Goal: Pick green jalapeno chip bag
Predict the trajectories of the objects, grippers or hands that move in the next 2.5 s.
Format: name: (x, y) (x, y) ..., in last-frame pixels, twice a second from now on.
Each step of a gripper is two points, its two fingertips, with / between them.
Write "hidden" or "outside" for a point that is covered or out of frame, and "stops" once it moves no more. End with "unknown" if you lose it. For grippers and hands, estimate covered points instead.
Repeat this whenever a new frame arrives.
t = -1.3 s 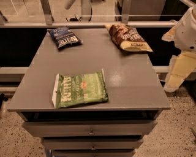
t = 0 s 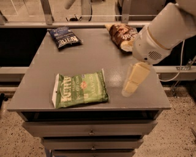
green jalapeno chip bag: (81, 89) (81, 89) (81, 89) (80, 88) (83, 80) (85, 73)
robot gripper: (125, 94)/(122, 47) (105, 98)/(103, 55) (93, 98)/(92, 63) (86, 95)/(87, 72) (88, 84)/(88, 71) (90, 74)/(90, 66)

